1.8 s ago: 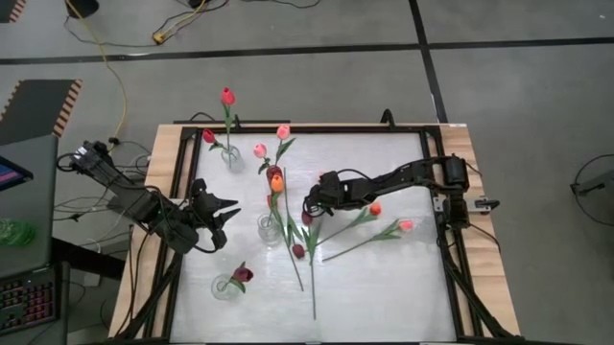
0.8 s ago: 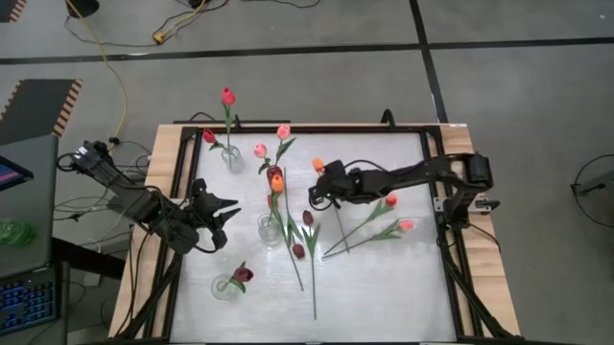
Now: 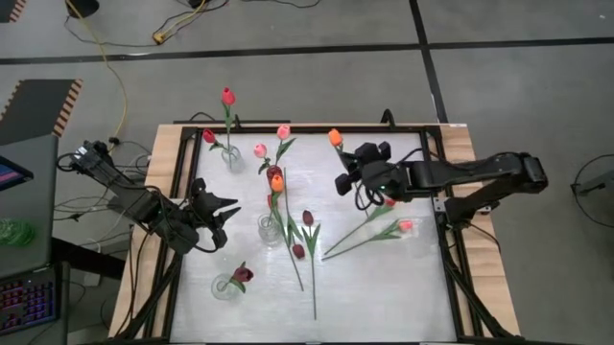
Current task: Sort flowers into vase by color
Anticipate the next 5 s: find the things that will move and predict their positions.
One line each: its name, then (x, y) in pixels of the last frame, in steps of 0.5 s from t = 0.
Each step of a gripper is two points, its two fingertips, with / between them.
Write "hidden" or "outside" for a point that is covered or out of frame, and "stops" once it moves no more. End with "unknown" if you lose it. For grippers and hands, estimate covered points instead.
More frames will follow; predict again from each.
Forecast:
orange tulip: (349, 170) (339, 178) (324, 187) (300, 199) (281, 202) (274, 208) (272, 212) stops
robot's right gripper: (340, 156)/(342, 154) (336, 167)/(336, 167) (324, 183)/(324, 182) (302, 194)/(302, 192) (282, 199)/(282, 197) (273, 204)/(273, 202) (271, 208)/(270, 205) (271, 215)/(270, 206) (274, 219)/(273, 205) (306, 218)/(305, 206) (345, 224)/(352, 217)

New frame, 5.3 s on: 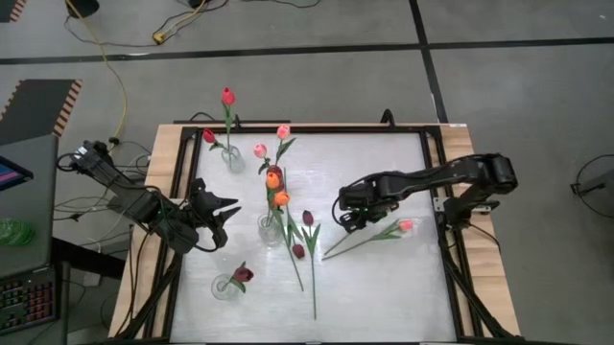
orange tulip: (366, 221) (366, 221) (366, 221) (366, 221) (366, 221) (366, 220) (365, 216) (363, 211) (351, 186) (339, 171) (319, 193)
robot's right gripper: (359, 225)/(369, 221) (362, 228)/(373, 226) (364, 220)/(375, 222) (367, 216)/(377, 220) (369, 213)/(378, 217) (369, 215)/(374, 218) (370, 214)/(372, 215) (368, 202)/(369, 202) (360, 181)/(361, 181) (335, 167)/(336, 166) (313, 196)/(314, 195)

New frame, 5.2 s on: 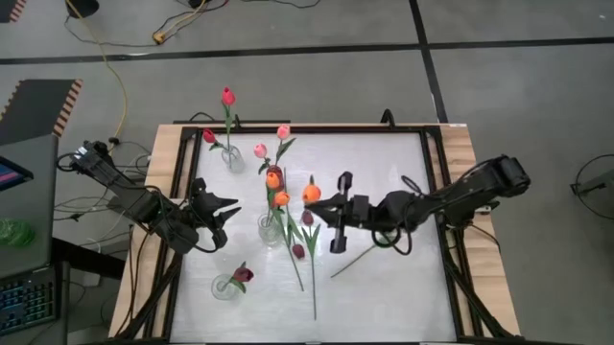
orange tulip: (311, 201) (296, 223) (279, 222) (272, 219) (268, 218) (264, 219) (264, 221) (265, 226) stops
robot's right gripper: (305, 204)/(306, 202) (292, 223)/(292, 222) (275, 217)/(275, 215) (272, 212)/(273, 210) (264, 215)/(264, 213) (262, 217)/(263, 215) (264, 221)/(264, 217) (266, 226)/(266, 216) (276, 230)/(276, 216) (310, 232)/(313, 220) (309, 252)/(317, 243)

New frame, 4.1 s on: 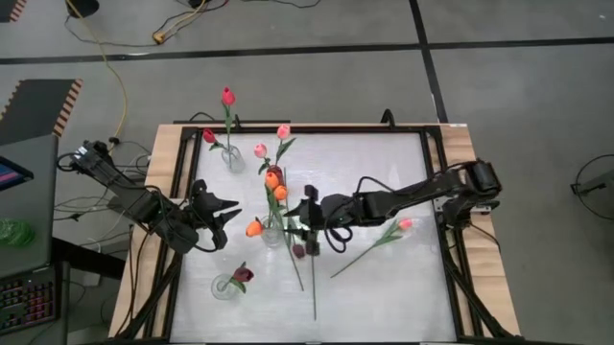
dark purple tulip: (311, 255) (311, 255) (311, 255) (311, 255) (312, 253) (313, 251) (316, 244) (319, 233) (324, 219) (320, 204) (307, 201)
robot's left gripper: (239, 204)/(241, 209) (240, 206)/(242, 211) (240, 206)/(242, 211) (240, 209)/(242, 214) (240, 209)/(242, 214) (240, 209)/(242, 214) (240, 209)/(242, 214) (240, 207)/(242, 213) (239, 202)/(241, 208) (237, 195)/(239, 201) (253, 203)/(255, 211)
robot's right gripper: (283, 231)/(283, 216) (312, 236)/(317, 226) (309, 253)/(317, 245) (309, 249)/(317, 242) (308, 250)/(317, 243) (310, 244)/(316, 239) (312, 240)/(313, 239) (315, 232)/(315, 231) (320, 214)/(320, 214) (321, 202)/(321, 202) (309, 208)/(309, 207)

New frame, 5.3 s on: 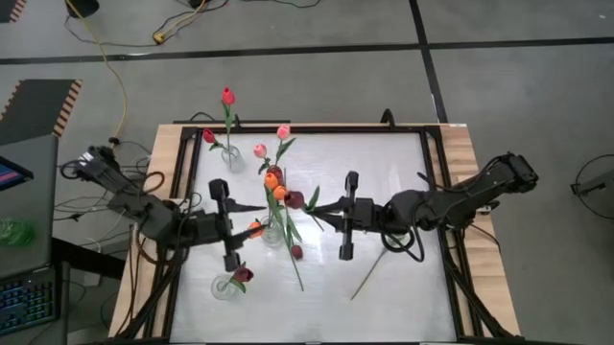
dark purple tulip: (304, 206) (304, 211) (304, 216) (303, 214) (303, 212) (297, 210) (269, 210) (227, 215) (205, 218) (224, 247) (224, 253)
robot's left gripper: (266, 208)/(269, 222) (293, 204)/(296, 222) (301, 207)/(301, 223) (303, 208)/(303, 219) (304, 209)/(304, 213) (304, 210)/(304, 210) (276, 210)/(276, 210) (229, 211)/(229, 211) (211, 216)/(211, 216) (227, 244)/(227, 244) (226, 250)/(226, 250)
robot's right gripper: (308, 211)/(308, 210) (308, 214)/(308, 213) (307, 219)/(307, 218) (306, 216)/(306, 214) (306, 213)/(306, 211) (305, 214)/(306, 208) (306, 220)/(308, 203) (307, 224)/(309, 207) stops

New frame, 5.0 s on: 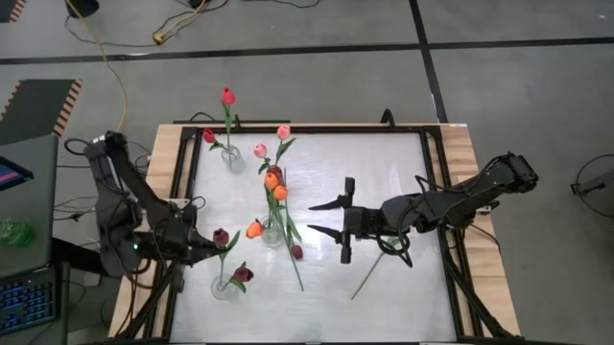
dark purple tulip: (224, 253) (226, 260) (227, 269) stops
robot's left gripper: (226, 250)/(226, 250) (229, 257)/(229, 257) (228, 267)/(228, 268) (225, 267)/(223, 278) (218, 233)/(217, 243) (235, 202)/(236, 211) (239, 188)/(241, 196) stops
robot's right gripper: (307, 226)/(309, 209) (307, 226)/(309, 209) (307, 225)/(309, 209) (307, 225)/(309, 209) (308, 227)/(309, 211) (308, 233)/(310, 219) (295, 225)/(299, 214) (289, 227)/(294, 217) stops

